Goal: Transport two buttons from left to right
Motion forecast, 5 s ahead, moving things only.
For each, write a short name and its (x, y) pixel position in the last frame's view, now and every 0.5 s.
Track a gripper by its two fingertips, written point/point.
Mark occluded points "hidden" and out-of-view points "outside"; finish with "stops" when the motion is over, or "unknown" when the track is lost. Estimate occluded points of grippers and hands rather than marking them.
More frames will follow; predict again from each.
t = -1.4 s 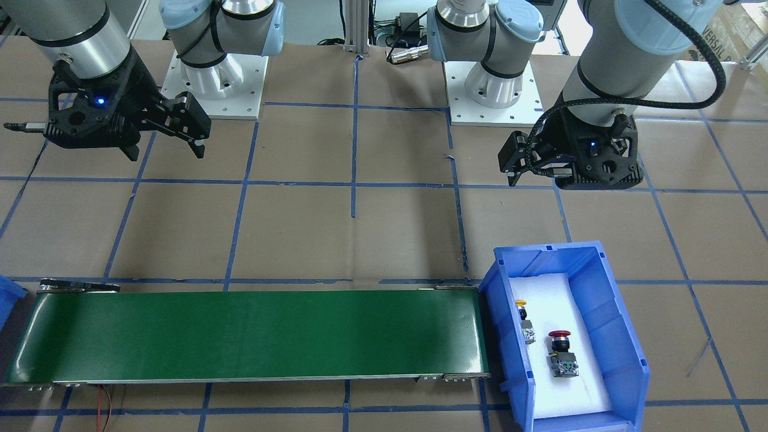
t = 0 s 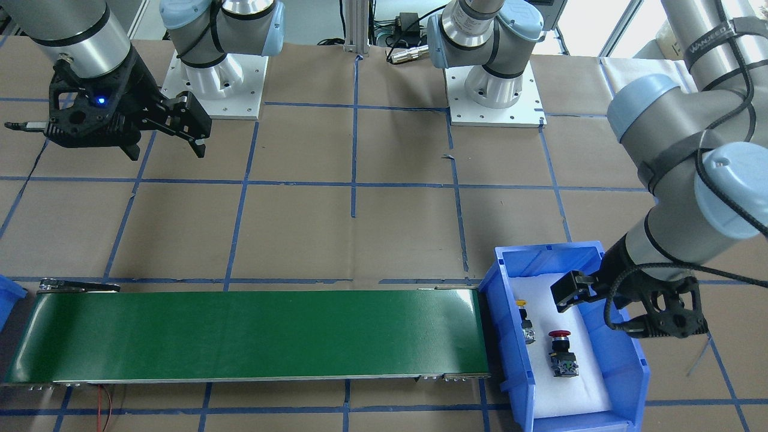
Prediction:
red push button: (562, 353) (562, 353) (562, 353) (562, 353) (562, 353) (564, 352) (567, 352) (580, 336) (555, 328) (518, 326) (480, 329)
robot's left gripper: (613, 305)/(560, 308) (616, 364)/(563, 364) (600, 367)/(549, 363) (587, 355)/(539, 350) (585, 355)/(538, 349) (578, 356)/(532, 349) (570, 357)/(542, 354) (586, 346)/(563, 344) (601, 287)/(574, 285) (525, 299)/(498, 300) (481, 335)/(456, 336)

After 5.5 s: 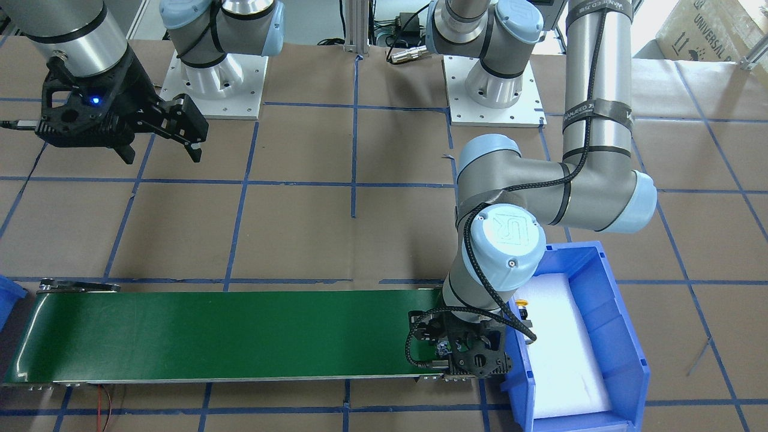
red push button: (444, 337) (427, 336) (417, 334) (411, 334) (404, 334) (396, 334) (389, 334) (381, 335) (373, 335) (365, 335) (357, 335)
robot's left gripper: (456, 339)/(433, 340) (436, 334)/(412, 336) (450, 330)/(404, 336) (512, 336)/(458, 343) (595, 330)/(539, 334) (619, 327)/(561, 326) (627, 317)/(566, 315) (641, 310)/(578, 309) (655, 305)/(594, 314) (649, 298)/(606, 330) (620, 285)/(598, 328)

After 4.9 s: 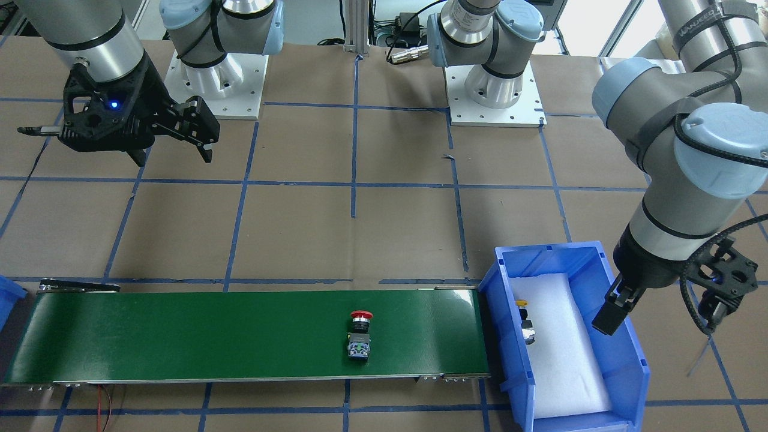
red push button: (359, 335) (352, 335) (345, 335) (337, 335) (330, 335) (322, 336) (315, 336) (309, 336) (302, 336) (295, 336) (286, 334)
robot's left gripper: (627, 287)/(601, 329) (594, 285)/(583, 331) (569, 281)/(563, 328) (555, 284)/(553, 331) (545, 289)/(543, 335) (538, 293)/(536, 339) (536, 302)/(536, 348) stops
robot's right gripper: (207, 159)/(147, 162) (209, 160)/(148, 164) (210, 163)/(151, 167) (212, 170)/(152, 175) (223, 188)/(164, 194) (268, 229)/(210, 237) (277, 291)/(220, 295) (296, 343)/(242, 342) (307, 358)/(255, 354) (315, 359)/(265, 356) (304, 357)/(280, 357)

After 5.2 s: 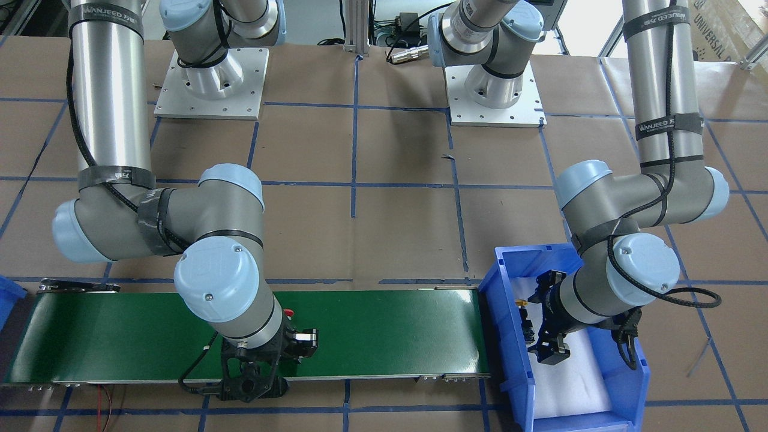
red push button: (282, 334) (137, 319) (31, 308) hidden hidden hidden hidden hidden hidden hidden hidden
yellow push button: (524, 322) (524, 322) (524, 321) (524, 320) (524, 319) (528, 319) (532, 318) (542, 303) (553, 267) (503, 278) (460, 293)
robot's left gripper: (532, 302)/(532, 348) (532, 300)/(532, 346) (529, 295)/(529, 340) (528, 295)/(527, 339) (528, 296)/(527, 339) (529, 300)/(528, 337) (535, 302)/(535, 339) (551, 283)/(553, 322) (560, 248)/(565, 288) (517, 247)/(518, 288) (471, 276)/(468, 318)
robot's right gripper: (296, 356)/(273, 358) (189, 353)/(163, 358) (8, 329)/outside outside outside outside outside outside outside outside outside

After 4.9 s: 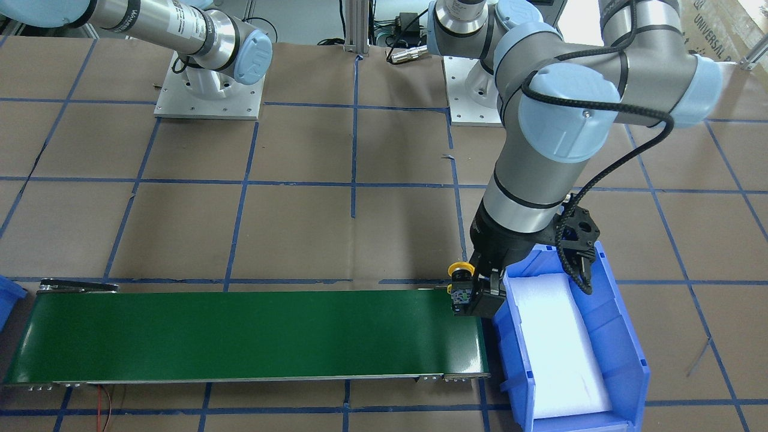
yellow push button: (462, 288) (452, 310) (444, 326) (441, 331) (438, 335) (433, 336) (427, 336) (420, 336) (412, 336) (405, 336) (399, 336)
robot's left gripper: (477, 269)/(475, 311) (462, 299)/(459, 341) (457, 307)/(454, 348) (454, 314)/(449, 355) (454, 308)/(448, 358) (468, 310)/(452, 358) (500, 296)/(480, 342) (551, 255)/(526, 297) (587, 231)/(540, 260) (596, 223)/(533, 233) (582, 201)/(518, 204)
robot's right gripper: outside outside (3, 355)/outside (80, 318)/outside (93, 288)/(7, 321) (93, 286)/(9, 319) (97, 286)/(14, 318) stops

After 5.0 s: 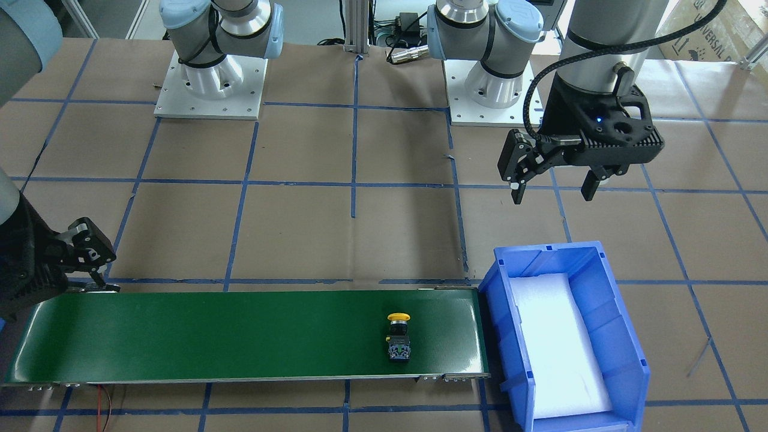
yellow push button: (398, 336) (392, 337) (385, 337) (378, 337) (372, 337) (365, 337) (359, 337) (354, 337) hidden hidden hidden
robot's left gripper: (581, 198)/(517, 201) (583, 145)/(519, 149) (572, 106)/(511, 109) (567, 109)/(507, 113) stops
robot's right gripper: (98, 281)/(16, 313) (99, 281)/(18, 312) (117, 278)/(39, 300) (161, 266)/(93, 280) (228, 288)/(165, 297) (278, 303)/(221, 306) (318, 308)/(264, 305) (351, 334)/(297, 331) (360, 353)/(308, 351) (359, 359)/(311, 357) (342, 359)/(319, 360)

